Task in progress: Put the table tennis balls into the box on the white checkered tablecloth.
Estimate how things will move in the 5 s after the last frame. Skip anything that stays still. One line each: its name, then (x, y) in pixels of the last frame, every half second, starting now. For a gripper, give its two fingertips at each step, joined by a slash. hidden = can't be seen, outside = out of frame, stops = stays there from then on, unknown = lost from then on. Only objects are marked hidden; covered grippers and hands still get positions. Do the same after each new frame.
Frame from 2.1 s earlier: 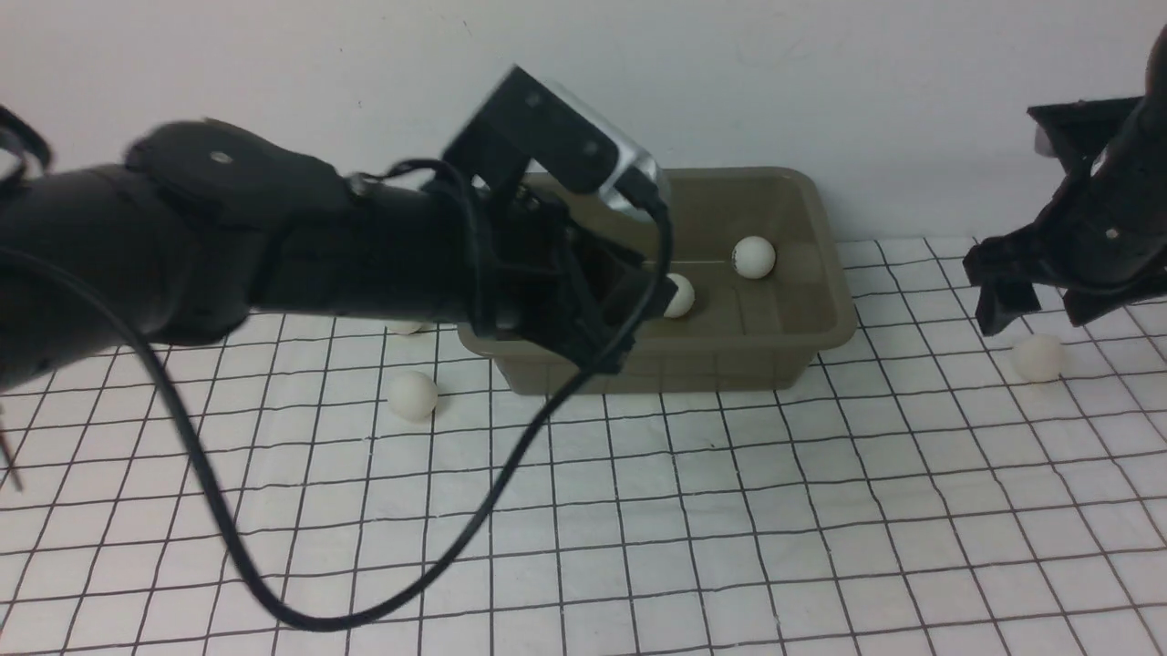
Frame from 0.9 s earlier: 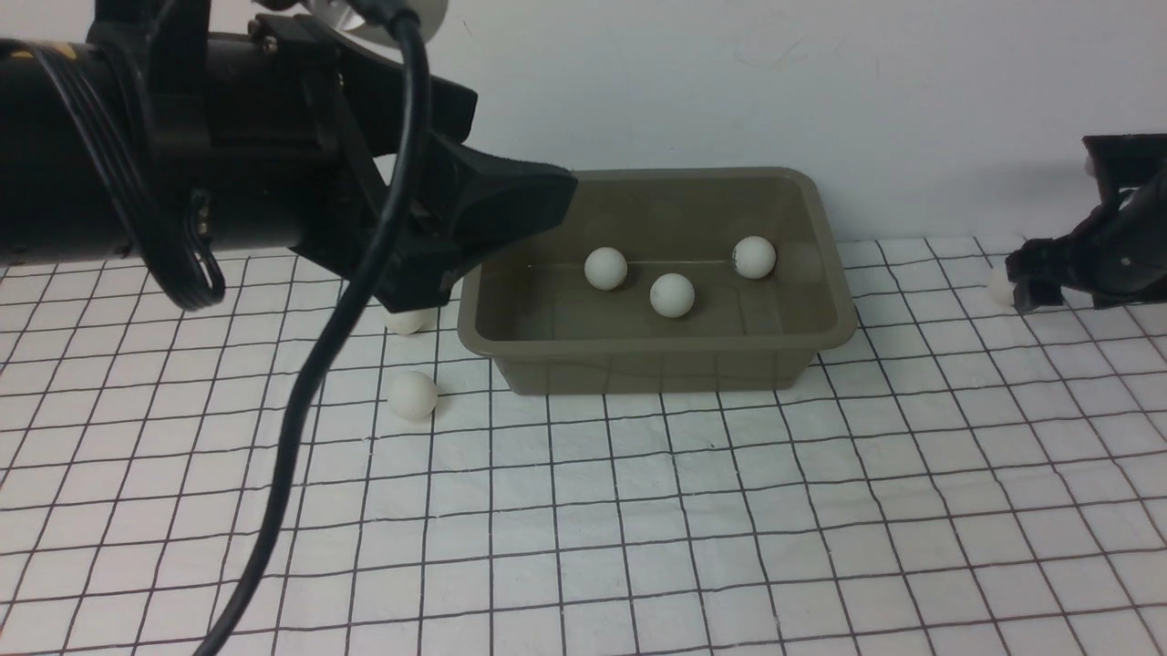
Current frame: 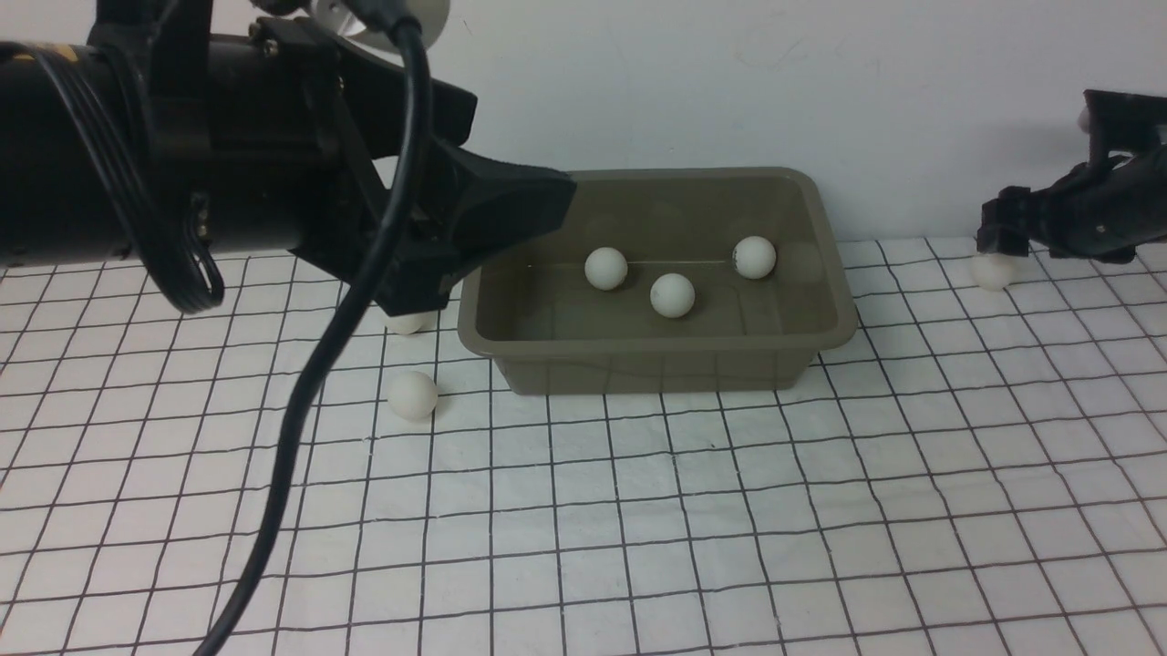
white table tennis ball: (994, 268) (994, 270) (994, 244) (994, 180) (842, 177) hidden (658, 354) (647, 351) (629, 351) (604, 353) (580, 354)
robot's left gripper: (479, 124)/(558, 196) (479, 124)/(558, 196) (479, 124)/(558, 195) (469, 123)/(546, 200) (459, 109)/(538, 186) (440, 112)/(519, 189) (183, 237)/(259, 276) (322, 339)/(373, 367) (392, 332)/(442, 351) (391, 366)/(441, 383) (405, 374)/(437, 385)
robot's right gripper: (984, 246)/(1046, 251) (969, 259)/(1028, 263) (960, 272)/(1011, 276) (972, 187)/(1012, 184) (793, 187)/(822, 181) (704, 272)/(750, 247) outside outside outside outside outside

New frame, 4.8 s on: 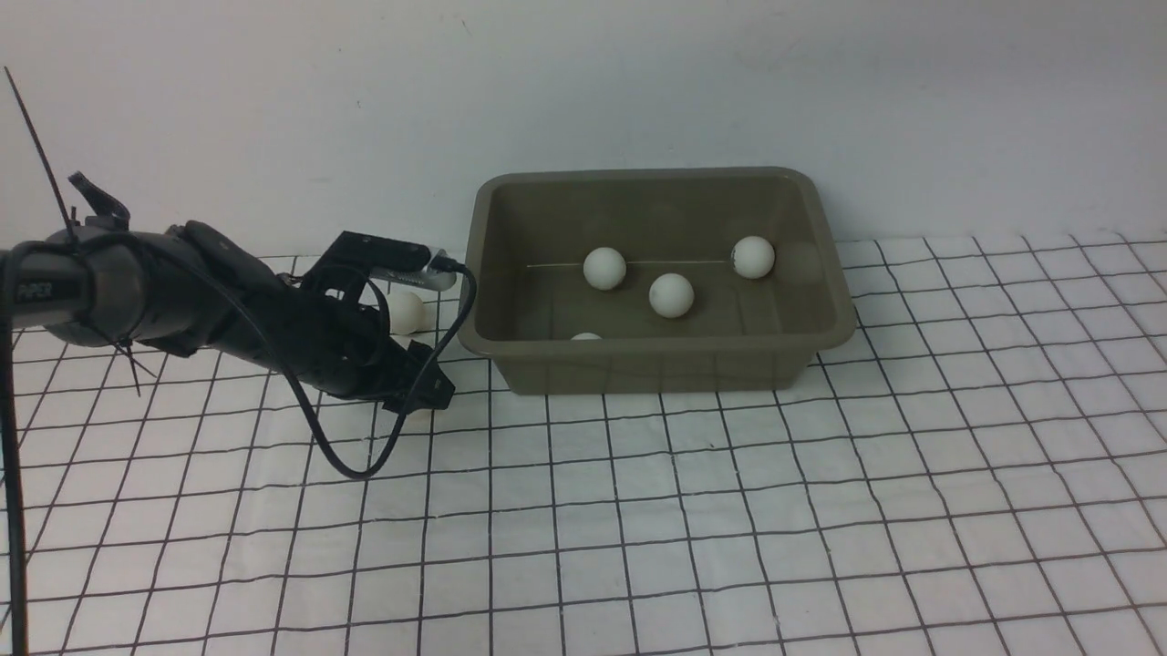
white table tennis ball: hidden hidden (512, 213) (629, 306) (647, 335) hidden (645, 355) stops
white table tennis ball: (403, 312) (403, 312) (403, 312) (403, 312) (403, 312) (403, 312) hidden hidden (563, 323) (592, 312) (627, 299)
white table tennis ball: (671, 295) (671, 295) (671, 295) (671, 295) (729, 281) (760, 302) (760, 312) (755, 302) (752, 293) (751, 298) (751, 306)
robot's left gripper: (399, 383)/(447, 398) (369, 260)/(404, 275) (512, 201)/(541, 222) (407, 158)/(449, 179) (327, 244)/(369, 261) (385, 274)/(420, 291) (397, 253)/(426, 270) (550, 209)/(570, 234) (449, 108)/(492, 135) outside outside

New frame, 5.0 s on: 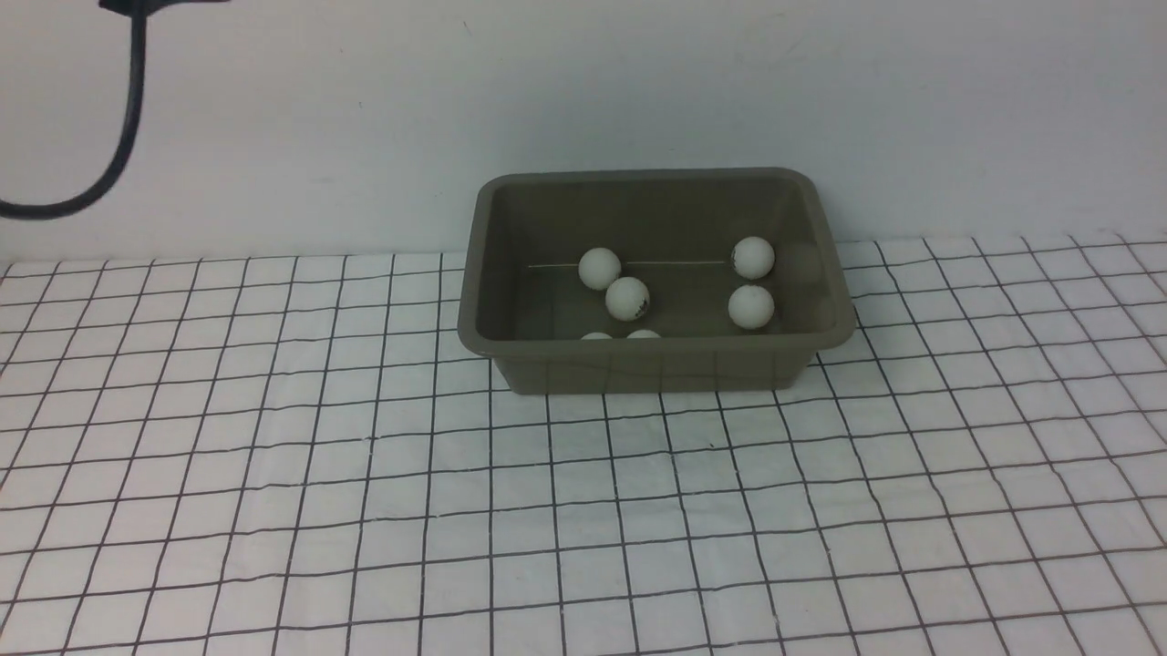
white table tennis ball: (627, 299) (655, 304) (682, 309) (709, 313) stops

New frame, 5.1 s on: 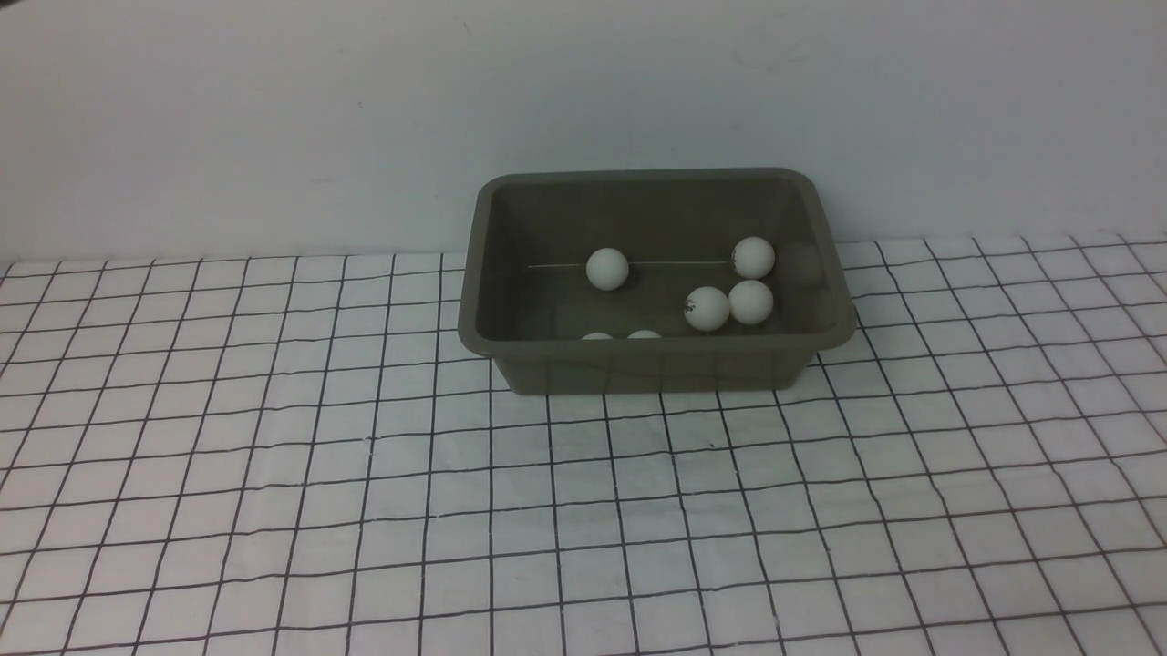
robot's left gripper: outside outside outside/(38, 535) outside outside stops

